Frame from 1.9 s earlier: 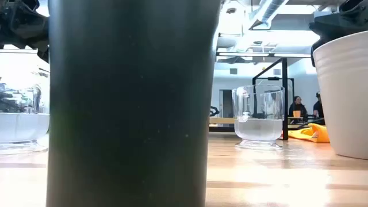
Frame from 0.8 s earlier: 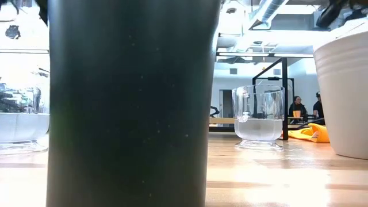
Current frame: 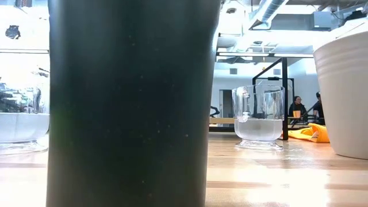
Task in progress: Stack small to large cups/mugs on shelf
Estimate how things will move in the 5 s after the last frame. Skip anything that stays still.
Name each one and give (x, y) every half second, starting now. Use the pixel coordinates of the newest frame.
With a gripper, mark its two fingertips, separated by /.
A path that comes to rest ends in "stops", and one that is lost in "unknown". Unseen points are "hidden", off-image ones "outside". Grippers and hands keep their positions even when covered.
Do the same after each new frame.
white ribbed cup: (352, 95) (352, 95) (352, 95) (352, 95) (352, 95) (351, 62) (281, 8) hidden hidden hidden hidden
robot's right gripper: outside outside outside/(353, 9) (365, 36)/(362, 54) (366, 67)/(364, 77) (354, 43)/(354, 44) outside (194, 35)/(195, 35) (171, 69)/(172, 70) (165, 75)/(167, 76) (157, 69)/(166, 74)

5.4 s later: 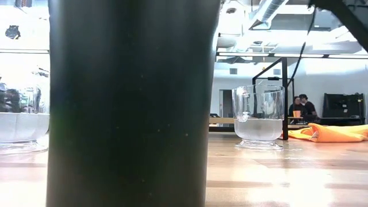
robot's left gripper: outside outside outside outside (76, 4)/(76, 2) (79, 44)/(79, 44) (98, 46)/(98, 46) (110, 64)/(110, 64) (118, 78)/(118, 78) (122, 76)/(122, 76) (121, 73)/(121, 73)
robot's right gripper: (166, 26)/(173, 35) (171, 39)/(171, 40) (161, 64)/(161, 64) (163, 56)/(163, 56) (184, 18)/(184, 19) (194, 0)/(195, 1) outside outside outside stops

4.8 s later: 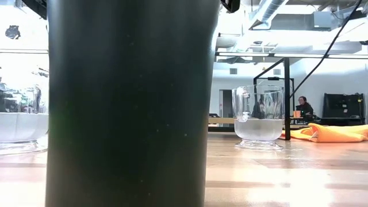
black cup: (129, 102) (129, 102) (129, 102) (129, 102) (129, 102) (133, 102) (154, 98) (174, 78) (183, 46) hidden hidden
robot's left gripper: (121, 74)/(121, 74) (117, 78)/(117, 78) (95, 38)/(95, 38) (88, 3)/(88, 3) (89, 4)/(89, 4) stops
robot's right gripper: outside outside outside outside outside/(178, 8) outside/(180, 14) outside/(185, 27) (195, 14)/(195, 17) outside outside outside

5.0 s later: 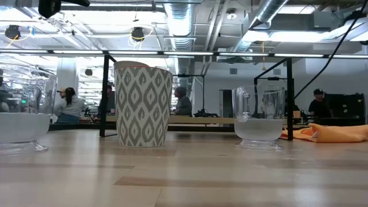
black cup: hidden hidden hidden hidden hidden hidden hidden (168, 22) (165, 66) (168, 86) (168, 89)
robot's right gripper: outside outside outside outside outside outside outside (186, 12)/(186, 12) (175, 57)/(175, 57) (175, 70)/(176, 70) (176, 79)/(177, 79)

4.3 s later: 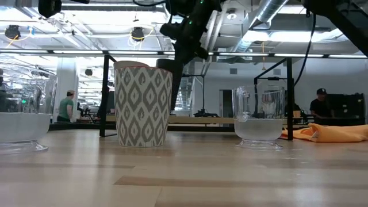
black cup: (167, 85) (168, 87) (169, 90) (169, 93) (169, 93) (169, 93) (169, 93) (161, 93) (149, 93) stops
robot's right gripper: (175, 70)/(175, 70) (177, 79)/(177, 79) (176, 78)/(178, 79) (172, 72)/(178, 74) outside/(186, 3) (199, 12)/(200, 12) (189, 75)/(189, 75) (177, 88)/(177, 88) (161, 88)/(161, 88) (173, 64)/(173, 64) outside

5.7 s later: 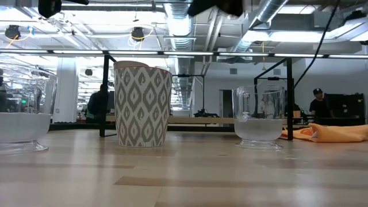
grey and white patterned mug: (143, 106) (146, 106) (149, 105) hidden hidden hidden hidden hidden (187, 14) (189, 36) (190, 58)
robot's right gripper: (180, 2)/(188, 19) (154, 70)/(167, 80) (160, 94)/(168, 98) (160, 68)/(162, 69) outside outside outside outside (198, 12)/(199, 13) (188, 57)/(189, 58) (189, 59)/(190, 60)

